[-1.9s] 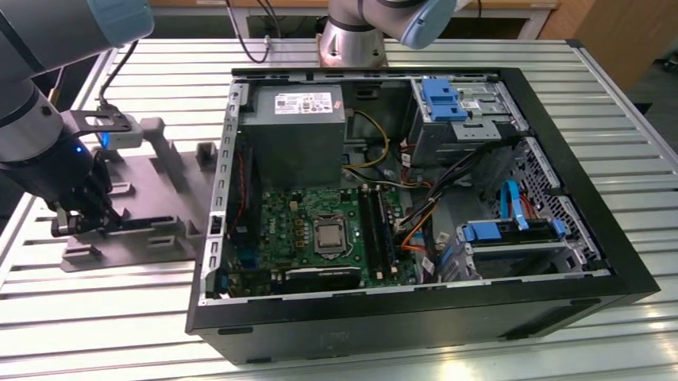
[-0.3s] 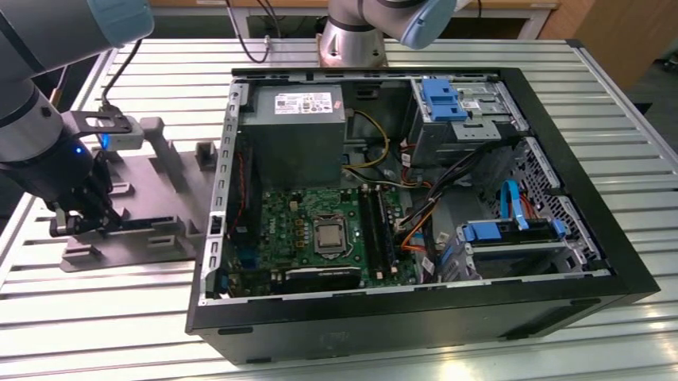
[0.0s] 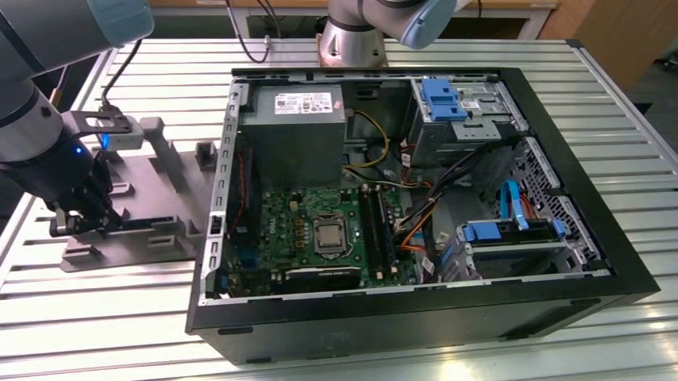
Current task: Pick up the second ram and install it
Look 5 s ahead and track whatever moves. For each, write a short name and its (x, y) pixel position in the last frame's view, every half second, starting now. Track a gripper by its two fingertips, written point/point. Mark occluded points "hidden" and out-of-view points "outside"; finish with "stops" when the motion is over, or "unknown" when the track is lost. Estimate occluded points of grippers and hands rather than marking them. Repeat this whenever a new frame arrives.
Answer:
RAM stick: (124, 226) (123, 226) (120, 223) (117, 220) (115, 217) (113, 214) (111, 210) (108, 206) (106, 202) (103, 198) (101, 196)
gripper: (117, 227)/(117, 228) (117, 227)/(116, 228) (114, 224)/(114, 225) (112, 221)/(111, 222) (109, 218)/(108, 219) (106, 214)/(105, 216) (103, 211)/(102, 212) (100, 208)/(99, 209) (96, 204)/(96, 205) (93, 200)/(93, 202) (91, 197)/(90, 198)

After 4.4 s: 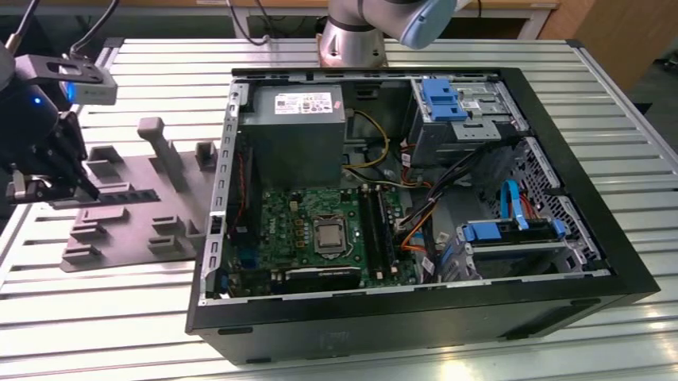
RAM stick: (104, 199) (102, 196) (100, 193) (97, 190) (95, 188) (93, 186) (91, 184) (90, 183) (89, 181) stops
gripper: (94, 201)/(94, 202) (91, 198)/(91, 199) (89, 195)/(88, 196) (87, 192)/(86, 194) (85, 190)/(85, 192) (83, 188)/(83, 189) (82, 186)/(81, 188) (80, 185)/(80, 186) (79, 183)/(78, 184) stops

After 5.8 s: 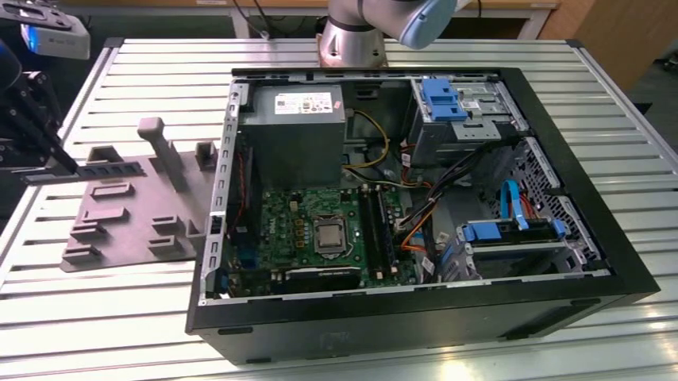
RAM stick: (84, 174) (81, 171) (79, 168) (77, 166) (74, 163) (72, 161) (70, 158) (68, 155) (64, 152) (61, 148) (59, 144)
gripper: (72, 176)/(72, 177) (70, 174)/(70, 175) (68, 171)/(68, 172) (66, 169)/(66, 170) (64, 166)/(64, 168) (62, 163)/(61, 165) (59, 160)/(59, 162) (57, 157)/(56, 159) (54, 154)/(54, 155) (52, 151)/(51, 152) (49, 148)/(49, 149)

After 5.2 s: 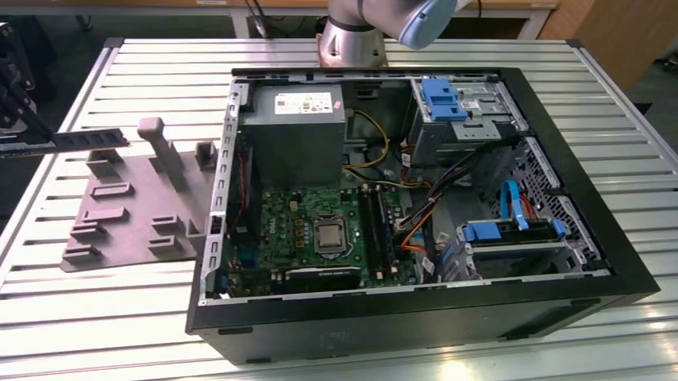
RAM stick: (58, 143) (59, 142) (59, 141) (59, 140) (62, 139) (67, 139) (72, 139) (77, 139) (83, 139) (90, 139) (95, 138)
gripper: (49, 147)/(48, 148) (46, 144)/(46, 145) (46, 144)/(46, 145) (48, 144)/(48, 145) (52, 144)/(52, 145) (57, 143)/(57, 145) (63, 143)/(63, 144) (69, 143)/(69, 144) (76, 143)/(75, 144) (83, 143)/(82, 144) (90, 142)/(89, 144)

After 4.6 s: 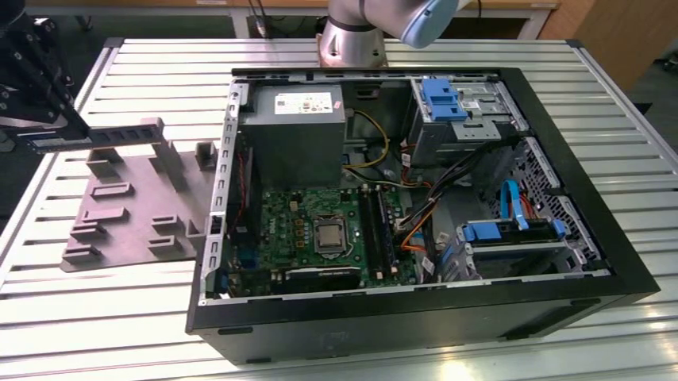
RAM stick: (91, 139) (96, 138) (105, 138) (112, 138) (120, 138) (127, 137) (134, 137) (141, 137) (147, 137) (154, 136) (164, 135)
gripper: (84, 142)/(84, 144) (91, 142)/(91, 144) (98, 142)/(97, 143) (105, 142)/(105, 143) (112, 142)/(112, 143) (119, 141)/(118, 143) (125, 141)/(125, 142) (132, 141)/(131, 142) (139, 141)/(139, 142) (147, 140)/(147, 142) (155, 140)/(155, 141)

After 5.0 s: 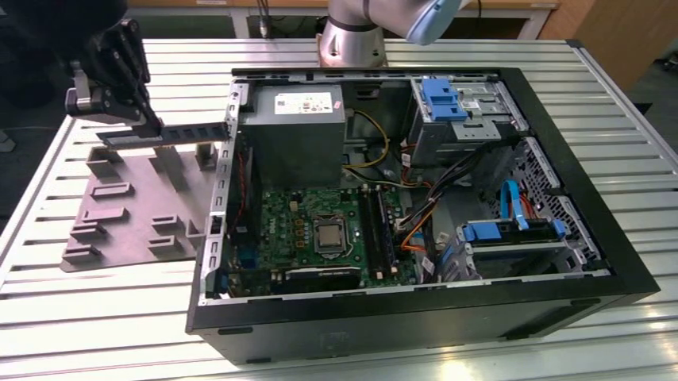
RAM stick: (164, 135) (173, 135) (181, 135) (188, 135) (195, 135) (202, 134) (210, 134) (220, 133) (228, 133) (236, 133) (240, 133)
gripper: (155, 140)/(155, 141) (163, 140)/(163, 141) (171, 139)/(171, 141) (179, 139)/(179, 140) (186, 139)/(186, 140) (194, 139)/(194, 140) (202, 138)/(202, 140) (210, 138)/(210, 139) (218, 138)/(218, 139) (226, 137)/(226, 139) (234, 137)/(233, 138)

